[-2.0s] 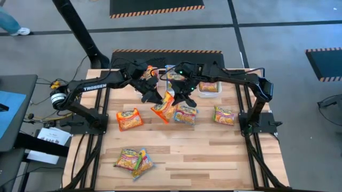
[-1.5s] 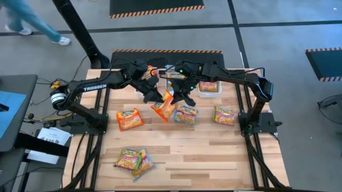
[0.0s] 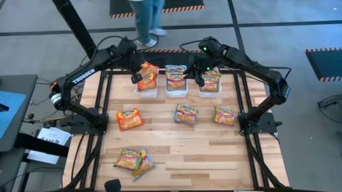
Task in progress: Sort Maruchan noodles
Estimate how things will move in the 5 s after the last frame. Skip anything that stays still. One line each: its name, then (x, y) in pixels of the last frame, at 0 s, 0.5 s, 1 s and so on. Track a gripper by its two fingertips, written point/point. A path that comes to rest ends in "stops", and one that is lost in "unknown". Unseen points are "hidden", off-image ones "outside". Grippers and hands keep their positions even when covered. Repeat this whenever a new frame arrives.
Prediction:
orange noodle packet: (146, 74) (144, 77) (143, 80) (144, 82) (145, 83) (144, 85) stops
robot's left gripper: (142, 68)/(142, 68) (142, 74)/(142, 74) (144, 80)/(144, 80) (147, 78)/(147, 78) (147, 82)/(147, 82) (146, 81)/(146, 81) (148, 80)/(148, 83) (150, 73)/(151, 76) (157, 84)/(157, 86) (156, 95)/(155, 96) (158, 101)/(158, 102)
robot's right gripper: (183, 78)/(183, 74) (184, 80)/(184, 76) (183, 81)/(184, 77) (182, 81)/(183, 77) (182, 81)/(183, 77) (183, 81)/(184, 77) (183, 81)/(184, 77) (183, 82)/(184, 78) (189, 95)/(191, 90) (191, 108)/(193, 104) (190, 110)/(191, 105)

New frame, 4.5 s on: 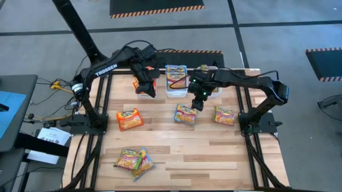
blue noodle packet: (185, 115) (185, 115) (185, 115) (185, 115) (182, 117) (182, 119) (179, 110) (176, 86) (175, 75) (175, 79) (176, 83)
robot's left gripper: (156, 95)/(155, 96) (158, 101)/(158, 102) (155, 105)/(155, 106) (148, 102)/(149, 104) (147, 102)/(148, 103) (147, 101)/(148, 103) (145, 101)/(146, 103) (142, 95)/(143, 97) (138, 84)/(139, 86) (135, 79)/(136, 80) (134, 78)/(136, 79)
robot's right gripper: (191, 108)/(193, 104) (190, 110)/(191, 105) (188, 110)/(190, 104) (187, 110)/(189, 104) (186, 115)/(189, 110) (184, 114)/(184, 114) (181, 110)/(181, 110) (178, 81)/(178, 81) (178, 71)/(178, 71) (177, 73)/(177, 73) (179, 76)/(179, 75)

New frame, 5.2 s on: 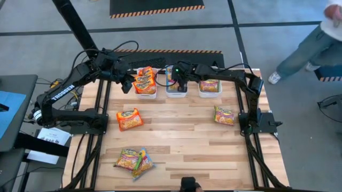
robot's left gripper: (134, 78)/(136, 79) (134, 78)/(135, 79) (130, 80)/(132, 81) (123, 88)/(126, 91) (125, 104)/(127, 106) (126, 120)/(128, 122) (128, 133)/(129, 136) (126, 141)/(126, 144) (129, 145)/(127, 150) (131, 148)/(129, 152) (129, 152)/(128, 157)
robot's right gripper: (178, 78)/(179, 76) (178, 78)/(179, 74) (177, 68)/(179, 62) (182, 68)/(184, 62) (187, 68)/(189, 62) (190, 71)/(192, 65) (192, 84)/(194, 78) (187, 96)/(189, 90) (184, 103)/(187, 97) (180, 109)/(183, 103) (179, 109)/(183, 104)

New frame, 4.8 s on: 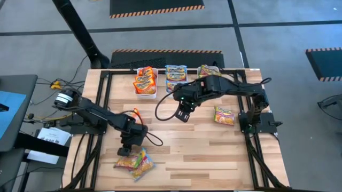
green noodle packet: (129, 160) (128, 162) (130, 165) (133, 161) (135, 159) (135, 159) (134, 159) (133, 160) (133, 161) (134, 159) (136, 157)
robot's left gripper: (131, 151)/(129, 156) (129, 156)/(129, 157) (129, 156)/(129, 156) (132, 152)/(132, 152) (136, 147)/(136, 147) (135, 148)/(135, 148) (134, 148)/(134, 148) (133, 149)/(133, 149) (133, 148)/(133, 148) (134, 146)/(132, 150) (137, 143)/(135, 148)
robot's right gripper: (179, 110)/(183, 104) (179, 109)/(183, 104) (179, 110)/(182, 105) (179, 112)/(182, 107) (181, 122)/(184, 118) (171, 141)/(174, 137) (159, 158)/(163, 152) (150, 160)/(153, 155) (152, 163)/(154, 158) stops

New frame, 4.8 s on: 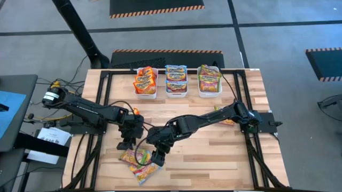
green noodle packet: (135, 157) (137, 157) (140, 157) (142, 157) (143, 155) (146, 150) (151, 140) (159, 124) (161, 107) (162, 91) (161, 88)
robot's left gripper: (136, 145)/(134, 150) (136, 147)/(134, 151) (134, 151)/(133, 156) (136, 151)/(136, 154) (138, 152)/(138, 152) (139, 151)/(139, 151) (148, 139)/(148, 139) (156, 125)/(156, 125) (161, 104)/(161, 104) (159, 93)/(159, 93) (158, 90)/(158, 90)
robot's right gripper: (153, 163)/(154, 158) (153, 163)/(155, 158) (154, 163)/(156, 158) (154, 163)/(156, 158) (154, 160)/(155, 157) (159, 151)/(159, 148) (166, 118)/(166, 115) (173, 87)/(173, 84) (181, 71)/(181, 69) (181, 62)/(182, 59) (176, 68)/(176, 64)

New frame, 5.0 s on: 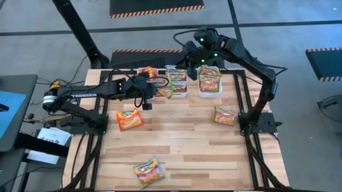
green noodle packet: (161, 88) (161, 88) (160, 90) (160, 90) (161, 90) (162, 89) (161, 89) (165, 91) (176, 89) (190, 83) (201, 81)
robot's left gripper: (158, 90)/(158, 90) (158, 90)/(158, 90) (156, 91)/(156, 91) (156, 91)/(156, 91) (157, 90)/(157, 90) (158, 88)/(158, 88) (159, 88)/(159, 88) (160, 89)/(160, 94) (162, 86)/(164, 91) (162, 86)/(164, 91) (161, 83)/(163, 88)
robot's right gripper: (176, 68)/(176, 64) (171, 78)/(172, 74) (171, 81)/(172, 78) (171, 83)/(172, 78) (168, 86)/(169, 79) (166, 88)/(168, 82) (166, 86)/(166, 86) (167, 88)/(167, 88) (181, 88)/(181, 88) (195, 81)/(195, 81) (205, 78)/(205, 78)

